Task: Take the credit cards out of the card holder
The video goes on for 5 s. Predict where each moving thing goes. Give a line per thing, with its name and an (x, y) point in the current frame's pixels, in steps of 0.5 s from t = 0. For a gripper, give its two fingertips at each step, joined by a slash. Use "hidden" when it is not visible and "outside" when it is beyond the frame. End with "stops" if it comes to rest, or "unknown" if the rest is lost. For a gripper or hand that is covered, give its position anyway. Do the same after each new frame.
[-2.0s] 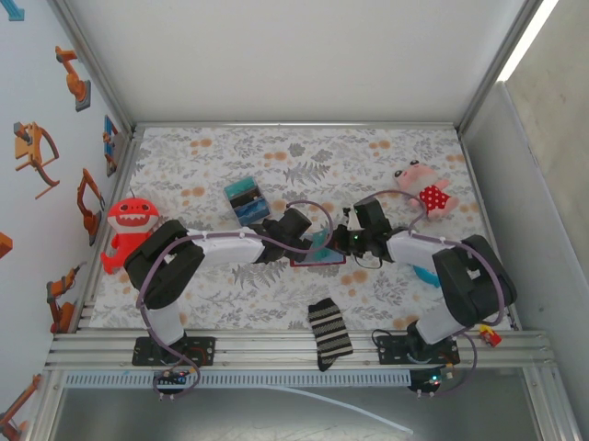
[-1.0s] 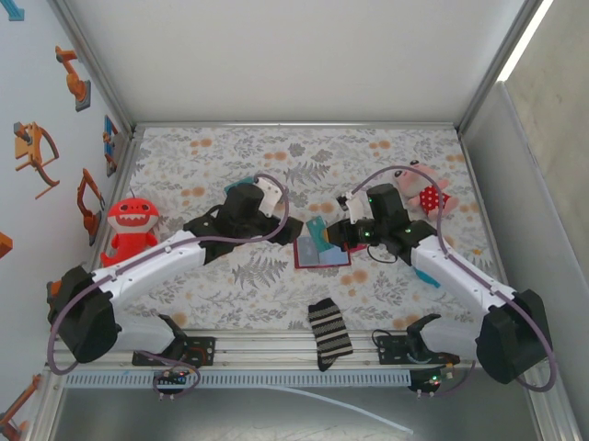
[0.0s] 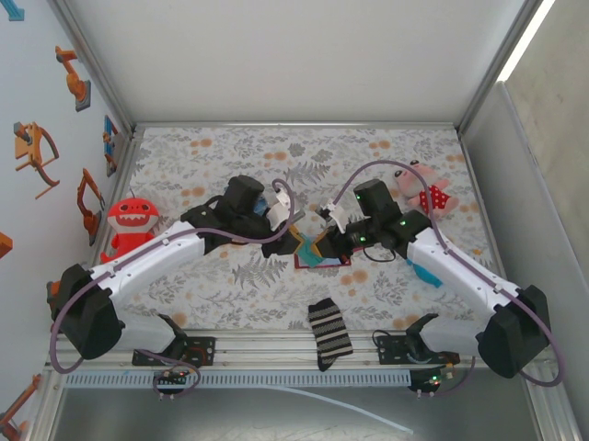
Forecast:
teal credit card: (308, 249) (301, 246) (292, 227) (287, 211) (293, 211) (295, 216) (291, 234) (287, 244) (287, 247) (287, 238) (265, 208)
robot's left gripper: (300, 239)/(302, 245) (297, 244)/(297, 244) (272, 222)/(272, 222) (275, 213)/(275, 213) (281, 213)/(281, 213) (270, 208)/(281, 222) (278, 210)/(286, 229) (287, 237)/(288, 241) (286, 240)/(287, 246) (286, 238)/(286, 238) (263, 209)/(263, 209)
robot's right gripper: (311, 248)/(311, 248) (310, 246)/(316, 238) (311, 229)/(319, 220) (299, 218)/(305, 211) (299, 216)/(301, 214) (304, 220)/(304, 220) (296, 241)/(296, 241) (296, 248)/(296, 248) (297, 250)/(297, 250) (297, 250)/(301, 240) (303, 233)/(325, 214)

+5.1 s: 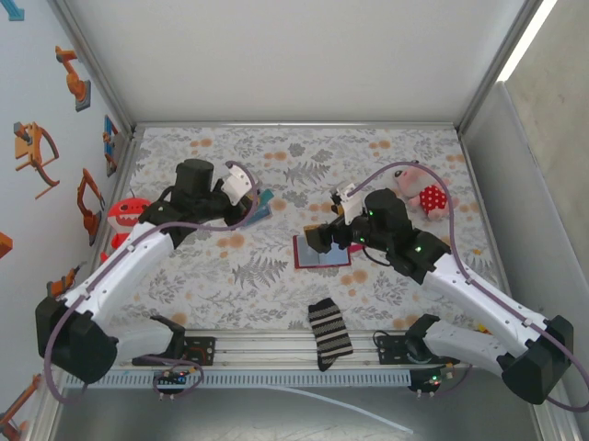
teal credit card: (260, 201) (243, 182) (240, 182) (240, 183) stops
robot's left gripper: (257, 201)/(258, 201) (242, 180)/(242, 181) (240, 177)/(240, 178) (241, 179)/(241, 179) (239, 178)/(241, 182) (238, 176)/(243, 184) (224, 171)/(244, 191) (202, 200)/(234, 207) (192, 215)/(224, 215) stops
robot's right gripper: (306, 229)/(331, 210) (316, 218)/(346, 205) (318, 212)/(349, 202) (316, 211)/(348, 201) (316, 210)/(348, 200) (318, 210)/(347, 202) (316, 222)/(340, 215) (307, 248)/(323, 242) (303, 255)/(316, 249) (299, 259)/(316, 253) (300, 259)/(314, 254)

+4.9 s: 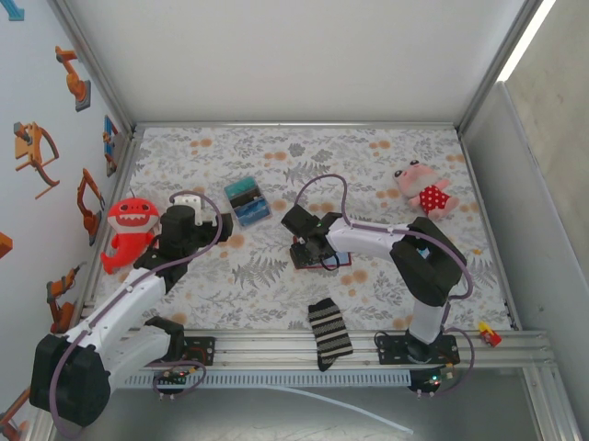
robot's left gripper: (192, 216)/(224, 217) (195, 210)/(227, 211) (198, 204)/(230, 206) (198, 206)/(230, 208) (198, 206)/(229, 208) (195, 205)/(226, 206) (191, 204)/(223, 201) (189, 204)/(221, 199) (190, 204)/(221, 198) (214, 212)/(245, 211) (232, 226)/(263, 227)
robot's right gripper: (300, 260)/(315, 254) (303, 257)/(311, 254) (305, 251)/(312, 249) (315, 250)/(323, 248) (323, 251)/(331, 249) (326, 252)/(334, 250) (331, 254)/(339, 252) (332, 250)/(340, 249) (336, 242)/(349, 240) (327, 240)/(336, 239) (314, 249)/(321, 248)

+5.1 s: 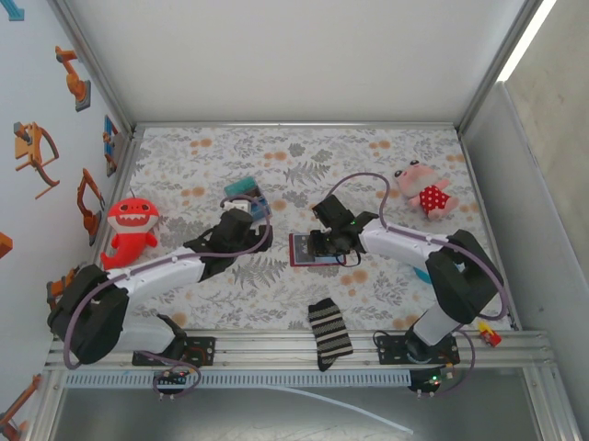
robot's left gripper: (235, 228)/(265, 230) (249, 226)/(279, 231) (258, 227)/(287, 237) (261, 230)/(290, 241) (260, 234)/(288, 245) (260, 235)/(288, 247) (259, 235)/(287, 247) (258, 234)/(286, 247) (258, 234)/(286, 247) (257, 234)/(285, 246) (264, 224)/(293, 236)

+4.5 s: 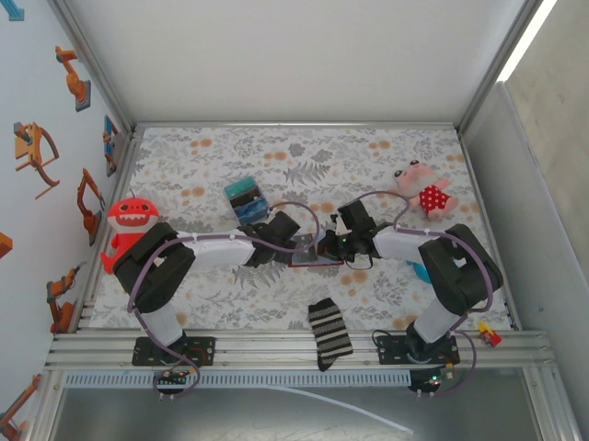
robot's left gripper: (257, 234)/(285, 246) (264, 224)/(293, 236) (265, 228)/(292, 240) stops

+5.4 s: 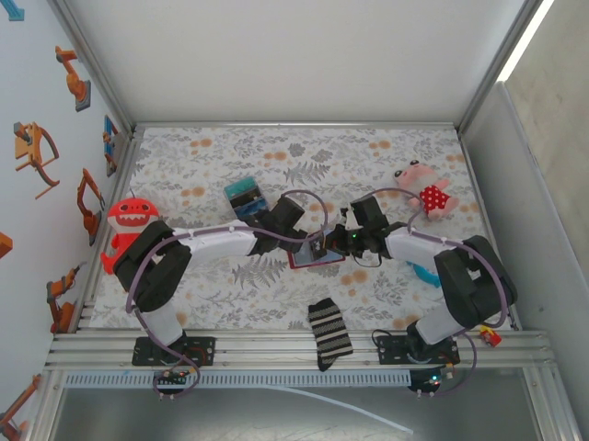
black VIP credit card: (317, 245) (318, 244) (318, 244) (315, 240) (313, 235) (311, 237) (307, 247) (303, 249) (294, 234) (291, 219) (293, 218)
robot's left gripper: (270, 220)/(297, 235) (277, 226)/(302, 244) (277, 227)/(302, 244) (273, 225)/(298, 241) (260, 204)/(289, 217) (270, 202)/(294, 224) (289, 223)/(300, 244) (298, 250)/(298, 250) (284, 235)/(284, 235) (284, 220)/(284, 220) (285, 222)/(285, 222)
robot's right gripper: (324, 246)/(324, 246) (326, 245)/(327, 246) (323, 246)/(324, 246) (330, 242)/(330, 242) (329, 235)/(329, 235) (314, 237)/(314, 237) (310, 250)/(310, 250) (310, 253)/(312, 249) (311, 243)/(318, 232) (304, 229)/(310, 218) (302, 219)/(304, 214)

